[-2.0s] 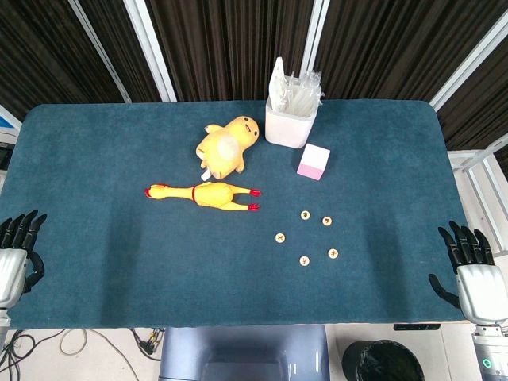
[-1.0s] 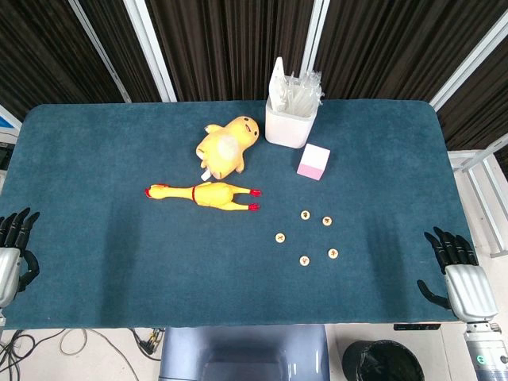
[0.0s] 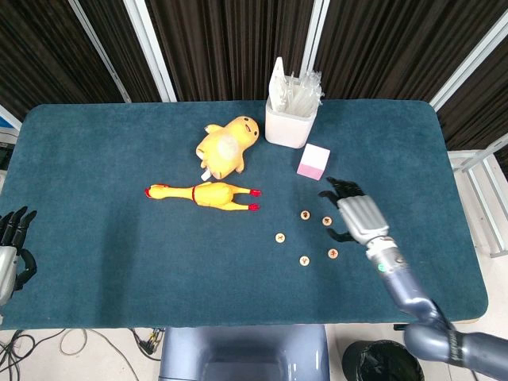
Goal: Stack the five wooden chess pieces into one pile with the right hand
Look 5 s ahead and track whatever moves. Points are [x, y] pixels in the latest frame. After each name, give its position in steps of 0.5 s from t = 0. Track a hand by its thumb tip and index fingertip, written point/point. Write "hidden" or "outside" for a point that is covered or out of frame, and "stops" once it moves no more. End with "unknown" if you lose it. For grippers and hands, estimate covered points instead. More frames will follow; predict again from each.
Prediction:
round wooden chess piece: [305, 215] [305, 215] [305, 215] [305, 215] [305, 215] [305, 215] [305, 216] [305, 216] [308, 213] [323, 218] [325, 219]
right robot hand: [329, 229]/[319, 194] [306, 222]/[300, 197] [304, 222]/[301, 202] [306, 222]/[304, 207] [307, 222]/[306, 209] [306, 221]/[306, 210] [305, 221]/[305, 211] [305, 221]/[305, 211] [308, 218]/[308, 207] [324, 224]/[323, 213] [325, 225]/[325, 214]

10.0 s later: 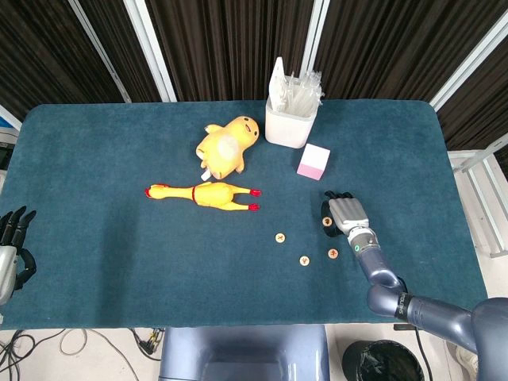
right robot hand: [325, 228]/[325, 217] [324, 226]/[322, 212] [324, 226]/[322, 212] [323, 225]/[320, 210] [318, 237]/[311, 217] [306, 250]/[295, 228] [290, 247]/[280, 225] [281, 246]/[275, 227] [280, 244]/[277, 231] stops

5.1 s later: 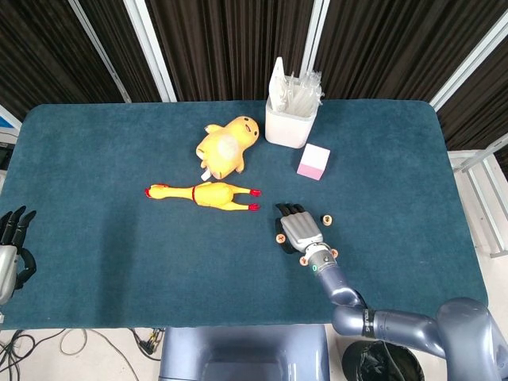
round wooden chess piece: [281, 238] [279, 239] [290, 229] [316, 218] [326, 218] stops
right robot hand: [282, 244]/[279, 233] [280, 244]/[279, 233] [292, 234]/[290, 223] [317, 223]/[315, 212] [327, 223]/[325, 212] [328, 222]/[327, 211] [329, 223]/[328, 212] [329, 223]/[327, 213] [329, 224]/[326, 210] [329, 236]/[323, 216] [338, 254]/[329, 233]

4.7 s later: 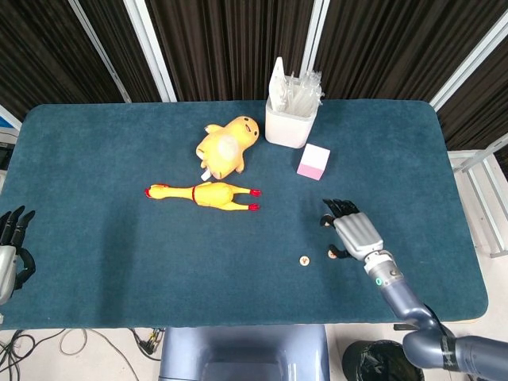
round wooden chess piece: [333, 253] [333, 253] [333, 253] [333, 253] [333, 253] [333, 253] [333, 253] [333, 254] [333, 255] [335, 254] [337, 241]
right robot hand: [330, 246]/[322, 225] [343, 259]/[333, 238] [345, 264]/[336, 242] [340, 262]/[332, 242] [336, 260]/[331, 244] [334, 259]/[330, 247] [333, 259]/[331, 248] [333, 259]/[331, 248] [334, 261]/[332, 250] [336, 260]/[334, 248] [338, 246]/[335, 235]

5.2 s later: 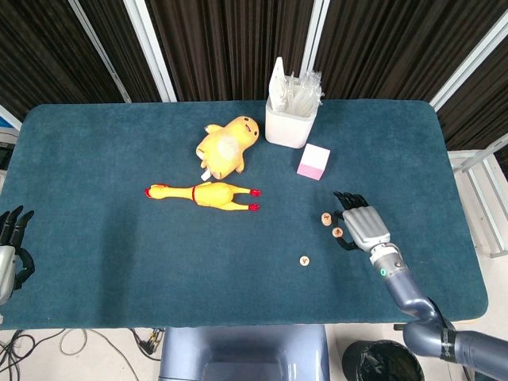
round wooden chess piece: [337, 233] [333, 214] [330, 215] [328, 215] [328, 216] [328, 217] [327, 217] [327, 217] hidden [327, 217] [327, 217]
right robot hand: [338, 238]/[336, 227] [334, 219]/[332, 208] [331, 220]/[328, 210] [329, 220]/[327, 210] [329, 221]/[326, 210] [329, 221]/[326, 211] [328, 221]/[325, 208] [329, 224]/[324, 208] [323, 249]/[313, 228] [311, 271]/[299, 250] [307, 271]/[295, 252]

